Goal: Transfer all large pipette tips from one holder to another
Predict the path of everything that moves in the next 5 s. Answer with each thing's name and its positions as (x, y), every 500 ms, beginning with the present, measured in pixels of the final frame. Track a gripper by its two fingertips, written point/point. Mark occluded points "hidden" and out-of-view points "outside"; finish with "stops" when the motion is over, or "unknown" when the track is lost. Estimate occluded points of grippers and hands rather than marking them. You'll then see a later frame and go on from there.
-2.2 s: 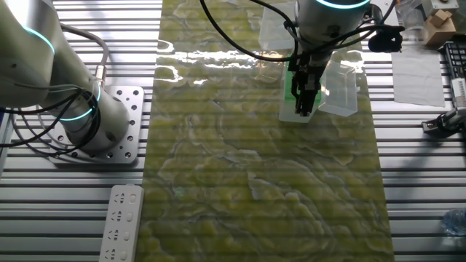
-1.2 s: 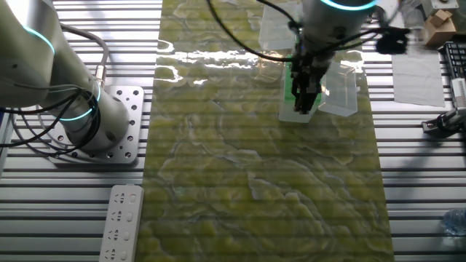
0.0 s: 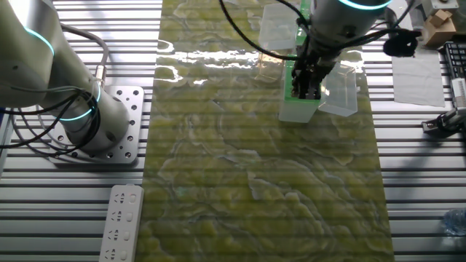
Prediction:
gripper: (296, 94)/(296, 94) (296, 94)/(296, 94) (296, 94)/(296, 94) (296, 94)/(296, 94) (298, 91)/(298, 91) (314, 63)/(314, 63) (331, 33)/(331, 33) (330, 29)/(330, 29) (332, 25)/(332, 31) (331, 25)/(331, 31) (328, 27)/(328, 33)

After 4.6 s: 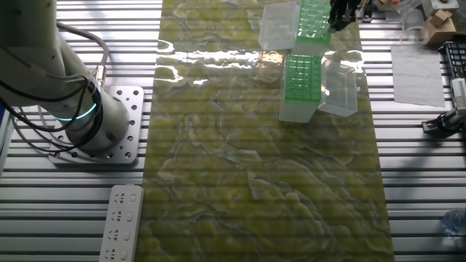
large clear pipette tip: (322, 42) (322, 42) (323, 41) (328, 33) (333, 21) (332, 14) (332, 8) (323, 19) (311, 35) (306, 48) (302, 59)
gripper: (331, 25)/(331, 31) (327, 28)/(327, 34) (328, 28)/(328, 31) (338, 12)/(338, 15) outside outside outside outside (326, 9)/(328, 12) (308, 30)/(311, 33) (306, 41)/(309, 44)

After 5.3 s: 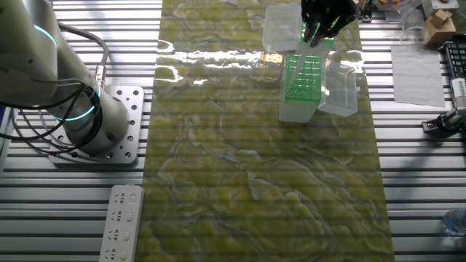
large clear pipette tip: (299, 65) (300, 68) (301, 70) (300, 72) (299, 76) (290, 99) (288, 103) stops
gripper: (309, 42)/(313, 44) (311, 45)/(314, 48) (312, 46)/(315, 49) (310, 49)/(313, 52) (308, 52)/(311, 55) (304, 58)/(309, 61) (306, 51)/(317, 59) (321, 38)/(327, 45) (337, 17)/(340, 23) (344, 5)/(345, 11) (345, 4)/(345, 10)

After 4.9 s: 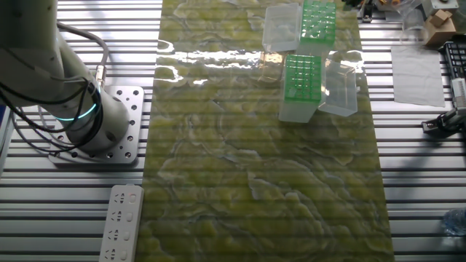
large clear pipette tip: (323, 25) (323, 25) (323, 25) (323, 25) (323, 25) (323, 25) (323, 25) (323, 25) (324, 21) (327, 16) (327, 11)
gripper: (345, 3)/(345, 10) (342, 2)/(342, 9) (339, 4)/(338, 10) (335, 6)/(335, 12) (333, 7)/(333, 13) (332, 7)/(332, 13) (330, 9)/(330, 15) (330, 10)/(330, 13) (333, 2)/(333, 5) outside outside

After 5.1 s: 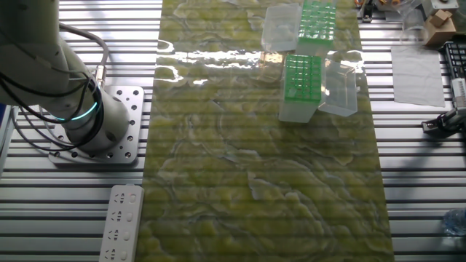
large clear pipette tip: (327, 10) (326, 8) (326, 6) (328, 4) (330, 3) (330, 4) (327, 12) (313, 37) (304, 56) (300, 65) (299, 65)
gripper: outside outside outside outside outside outside outside (322, 14)/(325, 17) (315, 35)/(318, 38) (313, 41)/(316, 44) (310, 43)/(313, 46)

